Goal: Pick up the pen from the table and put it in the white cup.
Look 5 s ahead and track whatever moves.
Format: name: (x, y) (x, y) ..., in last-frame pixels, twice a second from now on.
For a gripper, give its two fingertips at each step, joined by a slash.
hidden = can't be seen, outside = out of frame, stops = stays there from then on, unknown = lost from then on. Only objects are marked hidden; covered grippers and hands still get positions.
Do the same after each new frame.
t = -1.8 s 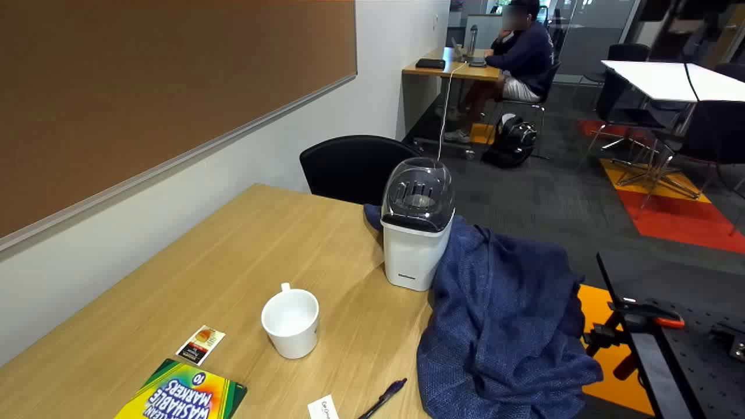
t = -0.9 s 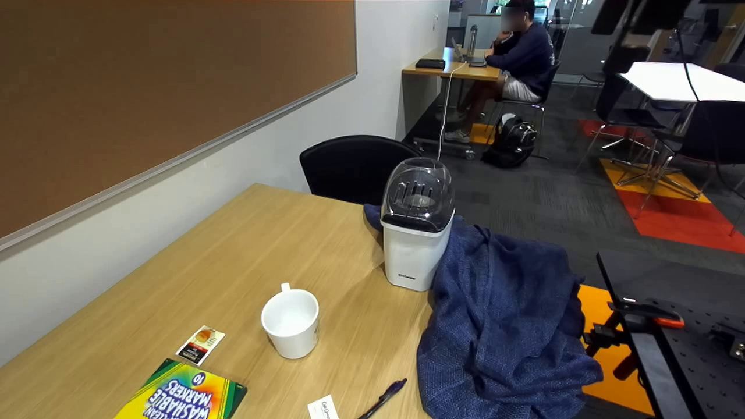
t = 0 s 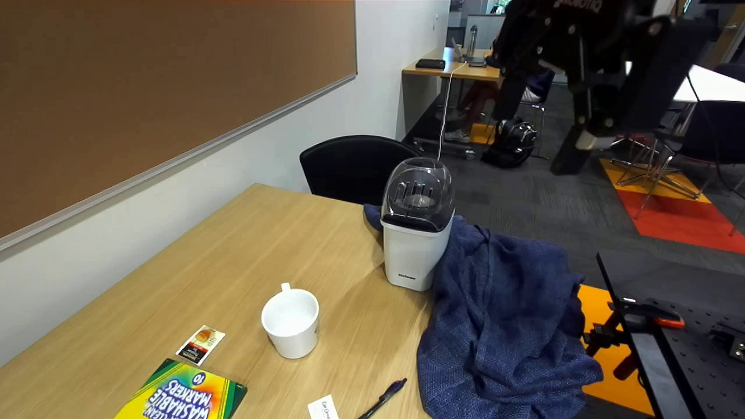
gripper: (498, 120)/(556, 169) (478, 197)/(566, 251) (451, 258)/(527, 315) (450, 275)/(524, 331) (420, 284)/(490, 344) (406, 332)/(466, 390) (396, 366)/(449, 418) (381, 380)/outside (380, 383)/outside (373, 388)/outside (368, 390)/outside

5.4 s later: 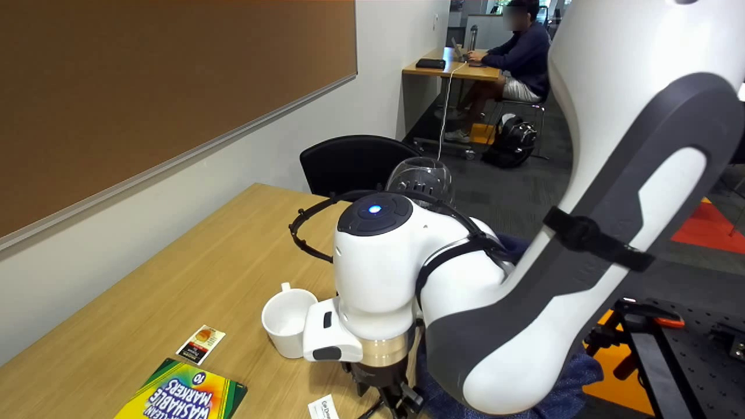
dark blue pen: (374, 407) (374, 408) (370, 409) (354, 400) (336, 342) (327, 295) (323, 280) (317, 272) (304, 254) (296, 243) (286, 241)
gripper: (364, 391)/outside (362, 393)/(391, 418) (370, 405)/(376, 410) (350, 399)/(355, 405) (335, 337)/(338, 344) (328, 292)/(330, 298) (319, 272)/(319, 278) (319, 272)/(319, 278) (305, 250)/(302, 256) (296, 242)/(292, 247) (288, 236)/(283, 241)

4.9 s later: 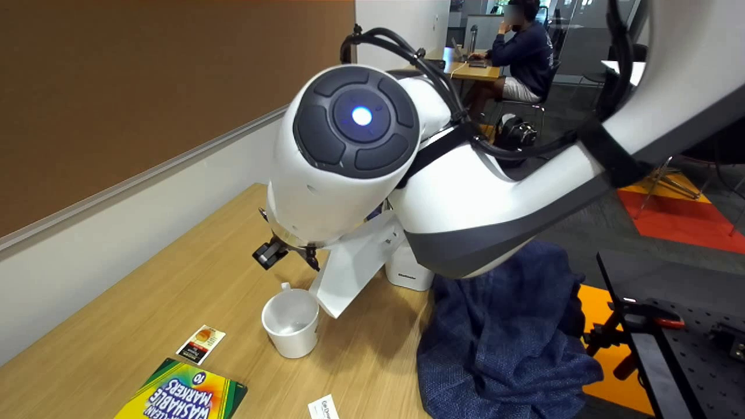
dark blue pen: (290, 241) (277, 243) (271, 255) (277, 277) (282, 287) (281, 291) hidden hidden hidden hidden hidden
gripper: (290, 240)/(286, 245) (279, 235)/(273, 239) (274, 253)/(267, 257) (279, 274)/(273, 278) (284, 285)/(278, 289) (282, 286)/(277, 291) (283, 294)/(275, 301) (296, 287)/(264, 315) (299, 278)/(256, 313) (285, 244)/(236, 278) (284, 185)/(228, 213)

